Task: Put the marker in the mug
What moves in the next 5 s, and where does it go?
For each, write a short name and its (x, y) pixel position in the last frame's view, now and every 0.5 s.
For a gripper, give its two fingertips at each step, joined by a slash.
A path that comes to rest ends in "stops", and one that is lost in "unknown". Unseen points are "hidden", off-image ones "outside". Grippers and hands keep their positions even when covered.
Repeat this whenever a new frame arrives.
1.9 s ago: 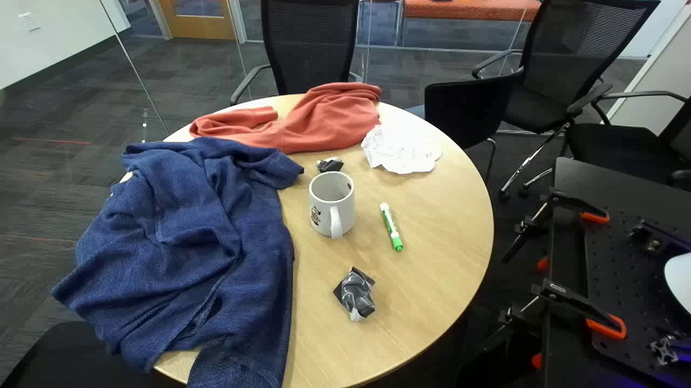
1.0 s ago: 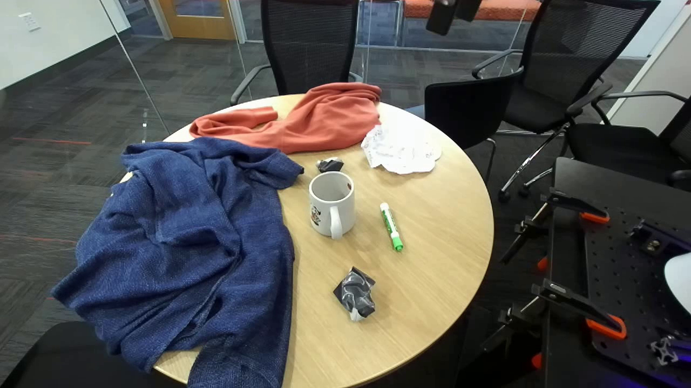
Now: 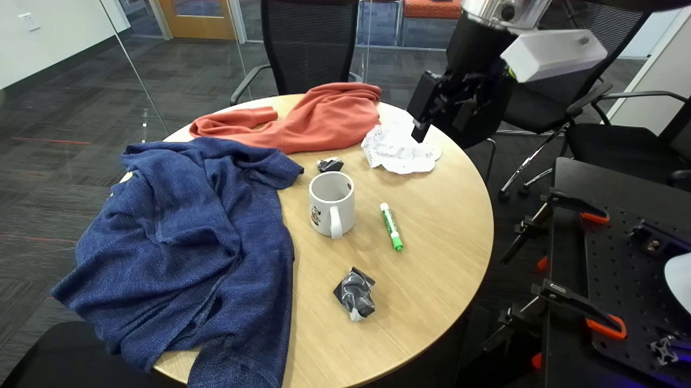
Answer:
green and white marker: (391, 227) (391, 227) (391, 227) (391, 227) (391, 227) (391, 227) (391, 227) (395, 227) (399, 223) (402, 201) (412, 157)
gripper: (456, 126)/(418, 138) (447, 155)/(407, 167) (427, 173)/(388, 185) (413, 186)/(374, 196) (412, 194)/(374, 204) (413, 199)/(377, 209) (412, 201)/(377, 211) (408, 207)/(384, 214) (399, 212)/(392, 214) (395, 188)/(387, 190) (403, 140)/(395, 144)

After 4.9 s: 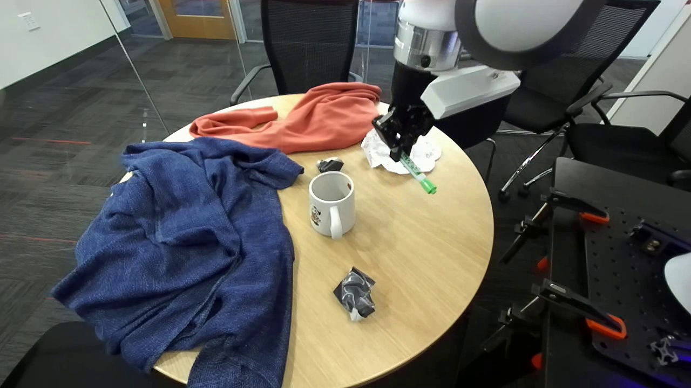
green and white marker: (412, 169) (409, 124) (405, 111) (400, 100) (390, 93) (377, 97) (362, 94) (348, 95) (334, 97) (321, 99) (314, 114)
gripper: (402, 155)/(394, 158) (394, 107)/(387, 111) (374, 86)/(368, 91) (373, 84)/(370, 90) (368, 84)/(365, 89) (354, 87)/(353, 93) (339, 84)/(339, 89) (334, 83)/(335, 88) (316, 70)/(318, 76) (308, 88)/(311, 94) (304, 103)/(308, 109)

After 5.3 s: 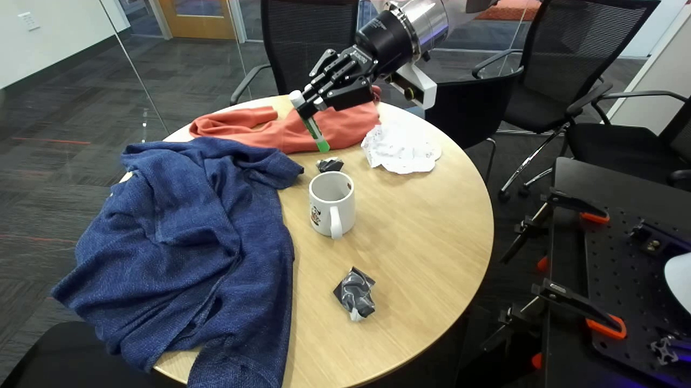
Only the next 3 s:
green and white marker: (310, 122) (310, 142) (315, 152) (321, 164) (326, 176) (328, 188) (329, 201)
gripper: (299, 111)/(303, 118) (300, 131)/(304, 137) (306, 143)/(309, 149) (311, 156)/(314, 161) (316, 166)/(319, 172) (318, 160)/(326, 178) (304, 130)/(315, 154)

